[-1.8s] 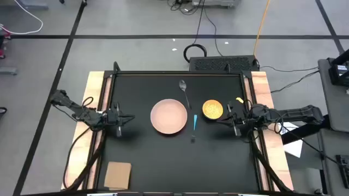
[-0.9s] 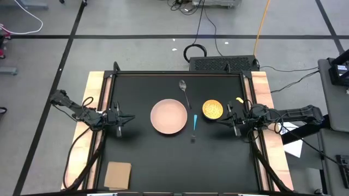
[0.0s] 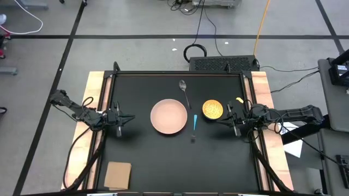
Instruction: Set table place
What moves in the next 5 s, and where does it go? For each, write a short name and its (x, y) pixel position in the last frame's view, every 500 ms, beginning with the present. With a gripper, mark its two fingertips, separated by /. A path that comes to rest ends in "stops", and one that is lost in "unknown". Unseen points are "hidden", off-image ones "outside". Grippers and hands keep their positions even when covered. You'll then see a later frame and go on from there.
left gripper: (135, 115)/(135, 117) (135, 115)/(135, 117) (135, 115)/(135, 117) (135, 115)/(135, 117) (135, 115)/(135, 117) (135, 115)/(135, 117) (135, 115)/(135, 117) (135, 115)/(135, 117) (134, 114)/(134, 116) (133, 113)/(133, 114) (131, 108)/(131, 109)

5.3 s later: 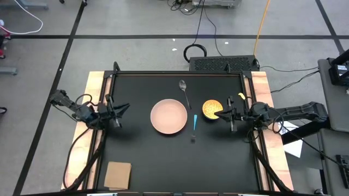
right gripper: (214, 113)/(214, 114) (210, 110)/(210, 112) (211, 106)/(212, 111) (211, 104)/(213, 116) (211, 107)/(212, 118) (210, 110)/(209, 120) (209, 112)/(207, 121) (209, 114)/(207, 120) (208, 115)/(206, 117) (206, 112)/(204, 115) (204, 111)/(202, 114)

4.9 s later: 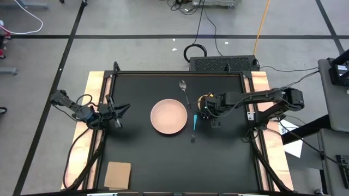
small bowl of yellow grains: (208, 105) (206, 107) (209, 107) (203, 115) (193, 113) (181, 110) (174, 111) (170, 112) stops
right gripper: (204, 111)/(203, 113) (202, 113)/(201, 115) (206, 112)/(205, 114) (201, 119)/(200, 122) (191, 118)/(190, 120) (178, 115)/(177, 118) (172, 115)/(171, 118) (168, 117)/(168, 119) stops

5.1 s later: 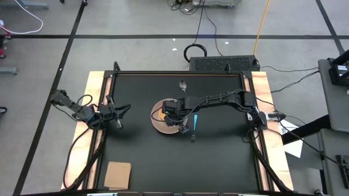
right gripper: (167, 118)/(166, 121) (167, 118)/(167, 121) (168, 119)/(167, 121) (168, 117)/(168, 124) (168, 115)/(168, 125) (168, 113)/(169, 122) (172, 110)/(173, 119) (181, 110)/(182, 118) (190, 110)/(190, 117) (197, 111)/(197, 116) (198, 114)/(198, 118)

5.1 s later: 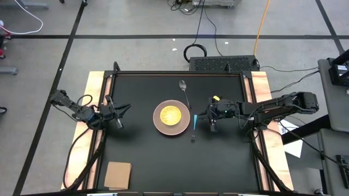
left gripper: (130, 104)/(131, 106) (130, 104)/(131, 106) (131, 104)/(131, 106) (131, 105)/(131, 106) (131, 105)/(131, 107) (131, 106)/(132, 107) (131, 106)/(132, 108) (131, 106)/(132, 108) (131, 106)/(132, 108) (132, 109)/(132, 110) (133, 112)/(133, 113)
right gripper: (198, 114)/(198, 119) (197, 117)/(198, 123) (195, 118)/(198, 124) (192, 119)/(198, 125) (190, 121)/(197, 126) (191, 122)/(197, 125) (192, 124)/(196, 125) (193, 126)/(195, 127) (188, 133)/(190, 134) (183, 137)/(185, 138) (179, 140)/(180, 142)

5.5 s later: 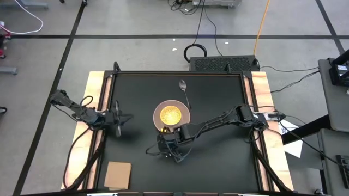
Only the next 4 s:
right gripper: (174, 143)/(176, 145) (173, 142)/(175, 144) (173, 142)/(174, 144) (172, 141)/(174, 143) (172, 140)/(174, 142) (173, 146)/(174, 148) (171, 147)/(173, 153) (166, 144)/(170, 152) (180, 129)/(182, 133)

